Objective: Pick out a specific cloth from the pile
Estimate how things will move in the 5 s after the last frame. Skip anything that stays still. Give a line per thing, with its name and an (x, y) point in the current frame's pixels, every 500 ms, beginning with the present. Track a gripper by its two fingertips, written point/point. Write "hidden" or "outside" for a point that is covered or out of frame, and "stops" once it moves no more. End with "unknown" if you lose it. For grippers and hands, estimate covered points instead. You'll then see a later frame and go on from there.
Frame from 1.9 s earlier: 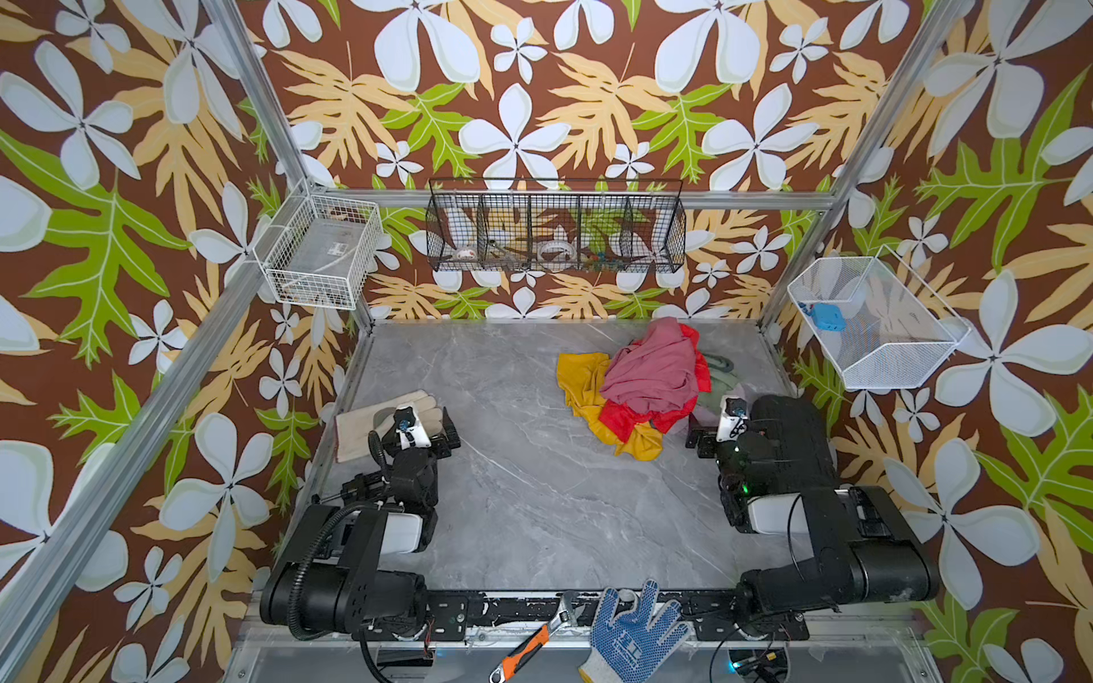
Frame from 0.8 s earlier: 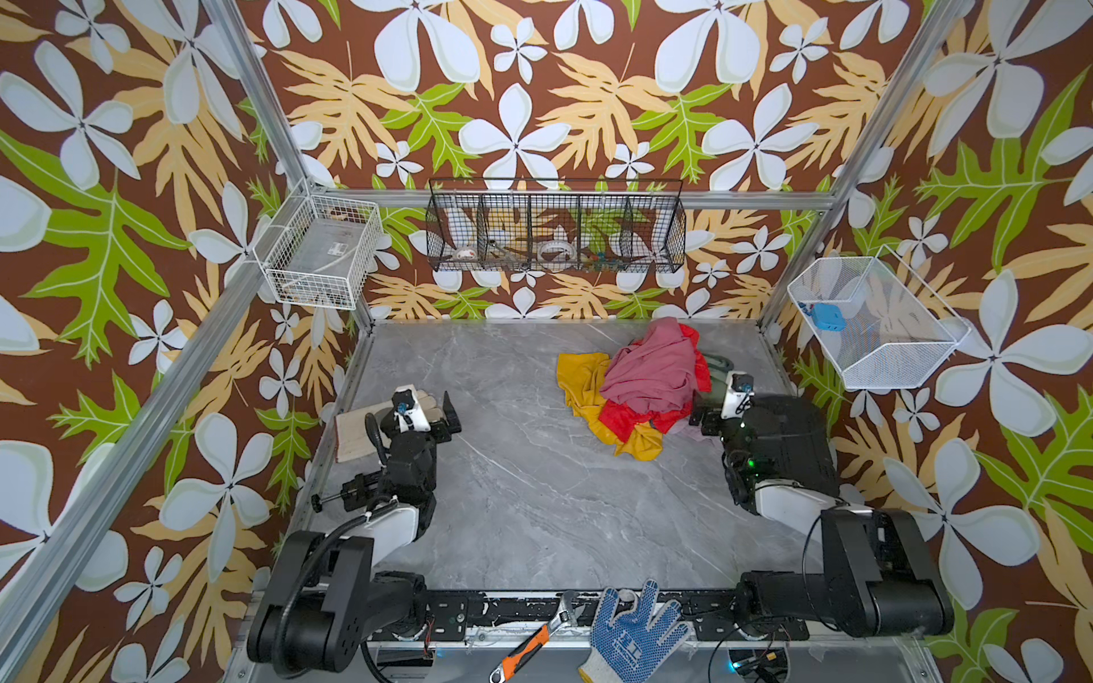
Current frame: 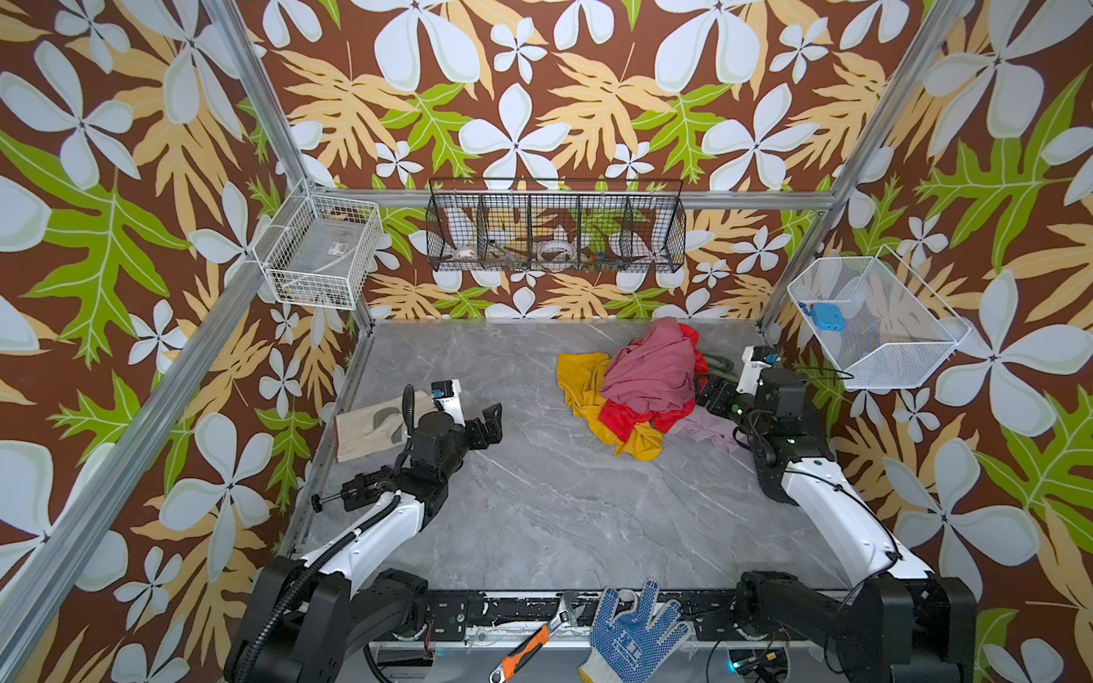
red cloth: (658, 391) (658, 391) (658, 391) (658, 391) (663, 391) (668, 391) (669, 391) (669, 391) (669, 391) (669, 389) (680, 378)
robot's left gripper: (461, 410)/(499, 406) (488, 406)/(526, 406) (491, 403)/(528, 403) (492, 403)/(529, 403) (517, 388)/(554, 391) (581, 368)/(616, 379) (627, 369)/(661, 382) (629, 377)/(664, 385) (627, 378)/(662, 383) (625, 382)/(660, 385) (616, 383)/(652, 385)
robot's right gripper: (697, 377)/(728, 388) (684, 416)/(701, 429) (670, 416)/(681, 426) (668, 405)/(672, 409) (679, 408)/(680, 409) (691, 405)/(691, 405) (676, 406)/(696, 415) (702, 407)/(721, 416) (692, 414)/(701, 418) (695, 409)/(695, 409) (709, 358)/(710, 358)

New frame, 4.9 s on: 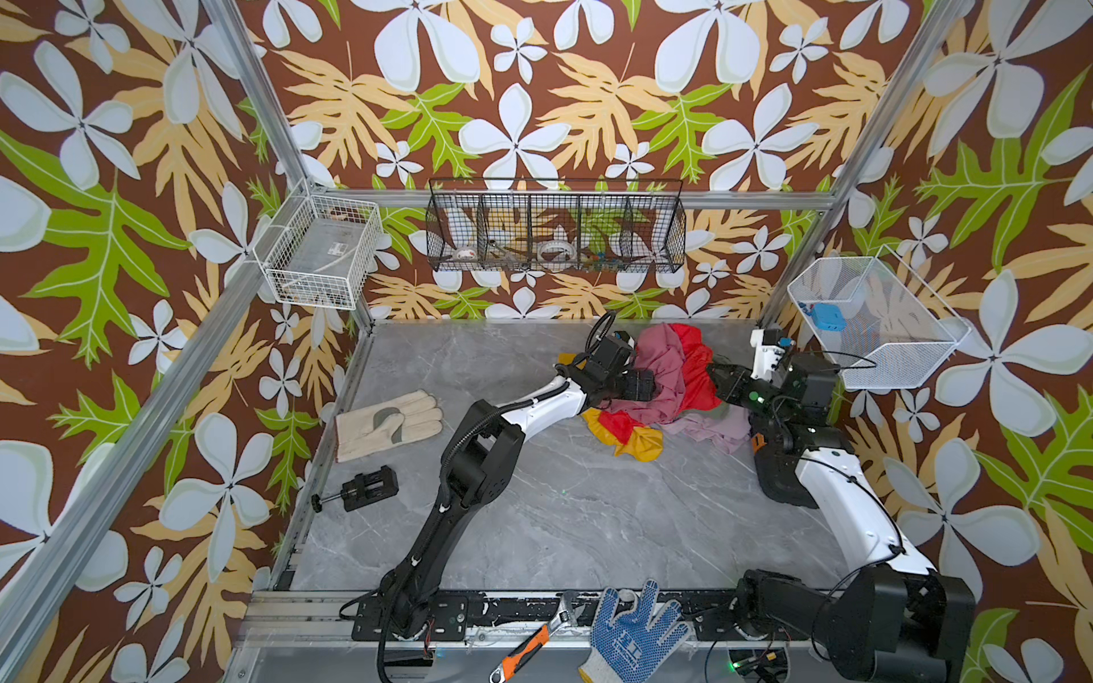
red cloth: (678, 377) (688, 379) (690, 381) (687, 381) (686, 378) (688, 367) (696, 354) (701, 346) (706, 339) (708, 342) (703, 352)
dusty pink cloth: (651, 377) (649, 379) (649, 379) (649, 379) (649, 379) (645, 379) (639, 381) (632, 382) (628, 385) (624, 389) (624, 393)
robot's left gripper: (619, 383)/(655, 385) (613, 384)/(648, 386) (611, 384)/(647, 386) (609, 386)/(644, 389) (609, 386)/(644, 389) (610, 386)/(646, 388) (605, 386)/(640, 389) (601, 388)/(637, 391) (578, 376)/(617, 383) (566, 369)/(604, 382) (587, 357)/(627, 374)
robot's right gripper: (708, 366)/(709, 366) (718, 325)/(719, 325) (716, 361)/(742, 370) (704, 401)/(741, 414) (695, 382)/(708, 388) (705, 356)/(706, 356) (720, 312)/(721, 313) (741, 292)/(742, 293) (754, 273)/(755, 273) (745, 284)/(746, 284) (734, 294)/(735, 294)

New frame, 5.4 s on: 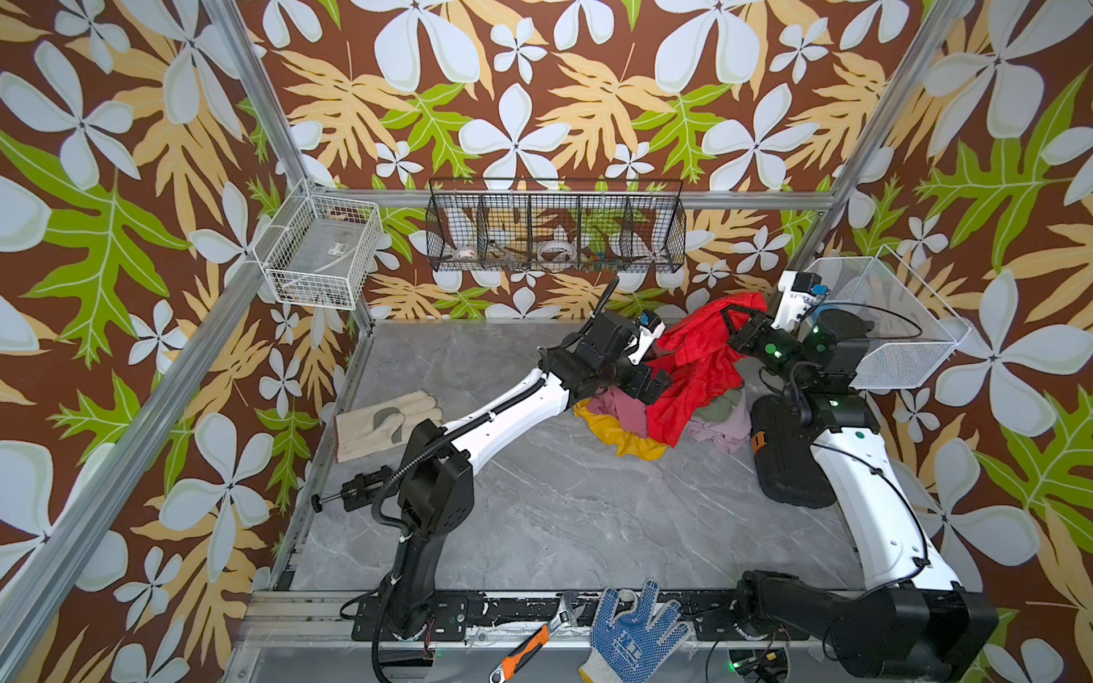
red cloth: (699, 360) (700, 362) (702, 362) (702, 364) (694, 369) (652, 353) (602, 332) (493, 349) (451, 365) (455, 367) (482, 355)
robot's left gripper: (637, 360)/(672, 383) (667, 379)/(697, 397) (696, 389)/(713, 397) (708, 355)/(710, 355) (711, 322)/(713, 323) (682, 260)/(683, 261) (585, 224)/(587, 224) (444, 222)/(446, 222) (402, 243)/(404, 243) (459, 264)/(461, 264) (484, 240)/(486, 240)
robot's right gripper: (723, 306)/(724, 306) (725, 306)/(726, 306) (724, 307)/(725, 308) (728, 316)/(735, 319) (727, 332)/(754, 341) (724, 337)/(766, 348) (718, 345)/(758, 355) (711, 350)/(748, 360) (710, 348)/(745, 357) stops

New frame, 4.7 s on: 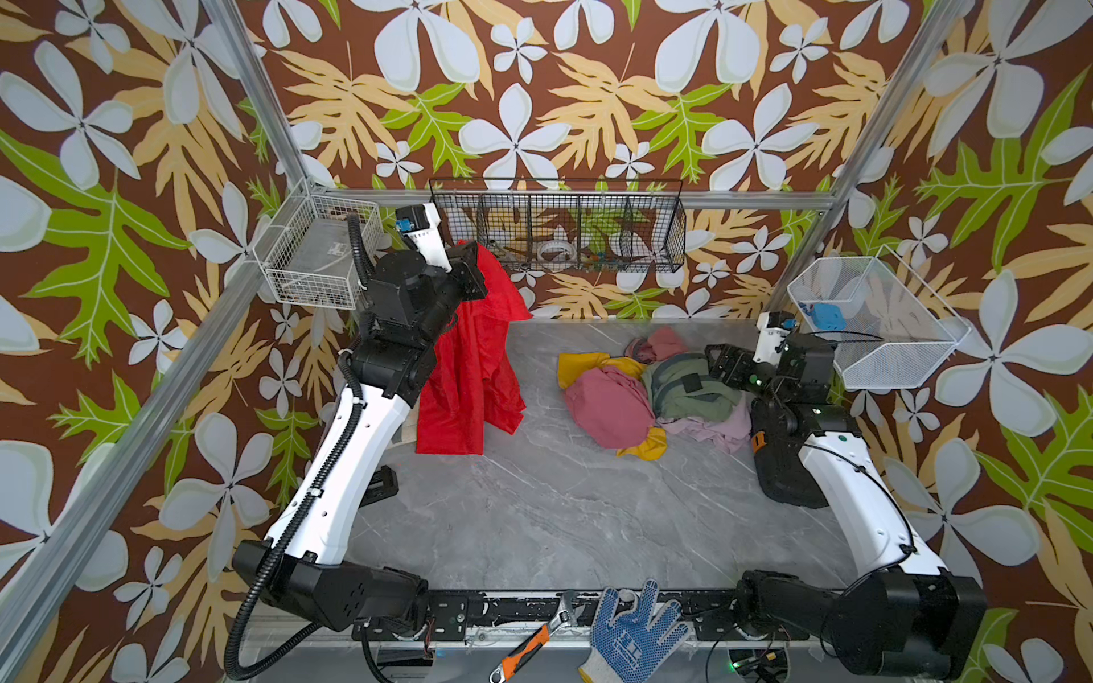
red cloth: (468, 355) (492, 355) (492, 379) (492, 396) (492, 398) (496, 407) stops
robot's left gripper: (474, 245)/(475, 244) (485, 248)/(486, 248) (479, 299)/(480, 298) (486, 341)/(487, 341) (498, 333)/(500, 333) (522, 366)/(523, 365) (516, 393)/(517, 392) (515, 399)/(524, 394) (497, 409)/(514, 399) (470, 386)/(513, 383) (493, 397)/(527, 414)
robot's right gripper: (707, 348)/(740, 357) (704, 350)/(735, 359) (701, 350)/(732, 359) (696, 354)/(726, 363) (697, 355)/(726, 364) (695, 358)/(724, 366) (695, 362)/(725, 371) stops

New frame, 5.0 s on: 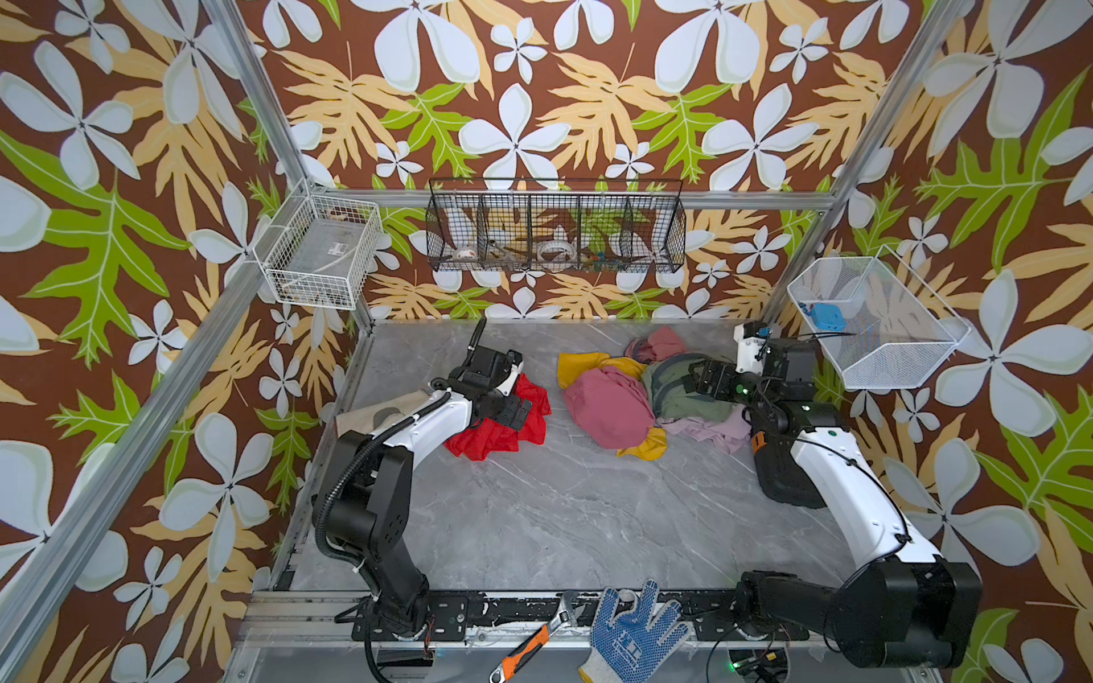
red cloth: (499, 415) (494, 415) (495, 404) (489, 387) (490, 378) stops
robot's left gripper: (491, 396)/(526, 413) (486, 407)/(517, 421) (503, 404)/(510, 406) (496, 382)/(503, 383) (495, 370)/(503, 371) (494, 370)/(510, 373) (479, 370)/(514, 375) (461, 373)/(501, 374) (412, 415)/(457, 408) (399, 424)/(443, 415) (406, 416)/(449, 410)
robot's right gripper: (691, 367)/(724, 373) (691, 367)/(724, 373) (692, 367)/(727, 373) (695, 366)/(729, 372) (695, 368)/(728, 376) (695, 371)/(729, 379) (699, 371)/(737, 376) (695, 414)/(738, 415) (690, 423)/(734, 422) (693, 417)/(737, 418) (694, 414)/(737, 415)

